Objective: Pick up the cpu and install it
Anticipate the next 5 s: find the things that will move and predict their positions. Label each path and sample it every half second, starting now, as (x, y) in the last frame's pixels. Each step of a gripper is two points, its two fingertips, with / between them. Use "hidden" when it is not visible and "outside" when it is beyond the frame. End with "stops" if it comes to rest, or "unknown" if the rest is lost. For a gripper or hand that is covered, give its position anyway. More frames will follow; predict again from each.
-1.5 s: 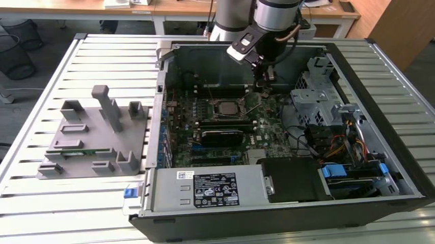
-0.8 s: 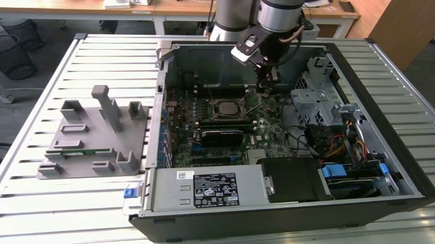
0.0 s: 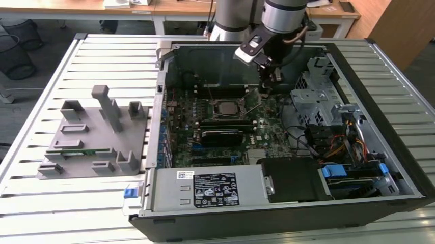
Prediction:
metal CPU socket load plate: (251, 101) (251, 101) (251, 101) (251, 101) (251, 101) (249, 100) (246, 100) (244, 99) (242, 99) (238, 100) (231, 105)
gripper: (262, 94)/(262, 94) (264, 95)/(264, 94) (266, 95)/(266, 95) (266, 96)/(266, 96) (265, 98)/(265, 98) (262, 98)/(262, 98) (258, 97)/(258, 97) (253, 97)/(253, 97) (249, 97)/(249, 97) (246, 98)/(245, 98) (240, 100)/(240, 100)

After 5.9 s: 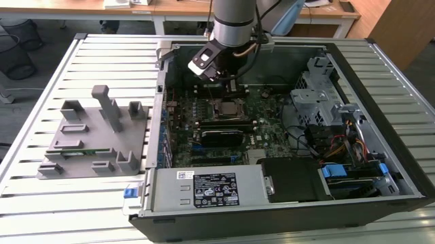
gripper: (226, 102)/(226, 102) (221, 103)/(221, 103) (220, 105)/(220, 105) (219, 107)/(219, 106) (219, 107)/(219, 107) (219, 108)/(219, 108) (219, 109)/(219, 109) (219, 109)/(219, 109) (219, 107)/(219, 107) (220, 106)/(220, 106) (226, 106)/(226, 106)

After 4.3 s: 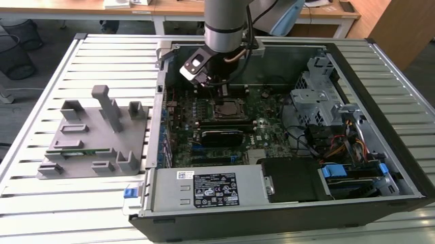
gripper: (219, 106)/(219, 106) (224, 106)/(224, 106) (228, 106)/(228, 105) (230, 106)/(230, 105) (232, 106)/(232, 105) (232, 104)/(232, 103) (233, 100)/(233, 99) (233, 95)/(233, 95) (234, 90)/(234, 90) stops

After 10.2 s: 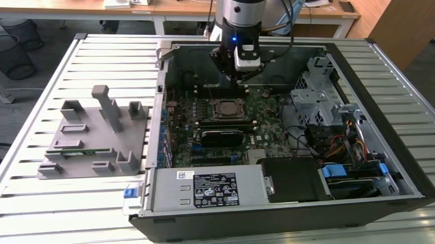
gripper: (234, 90)/(233, 90) (233, 91)/(233, 91) (233, 91)/(233, 91) (233, 91)/(233, 91) (233, 91)/(233, 91) (233, 91)/(233, 91) (232, 92)/(232, 92) (224, 92)/(224, 92) (216, 92)/(216, 92) (211, 92)/(211, 92) (206, 93)/(206, 93)

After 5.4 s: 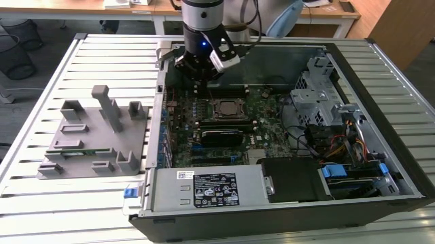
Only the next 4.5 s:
thin metal socket lever: (211, 95) (211, 95) (211, 95) (213, 95) (216, 95) (220, 95) (223, 95) stops
gripper: (204, 92)/(203, 92) (202, 90)/(202, 90) (202, 88)/(202, 88) (203, 87)/(203, 87) (206, 87)/(206, 87) (213, 86)/(213, 86) (217, 85)/(216, 85) (217, 86)/(217, 86) (219, 87)/(219, 87) (222, 89)/(222, 89)

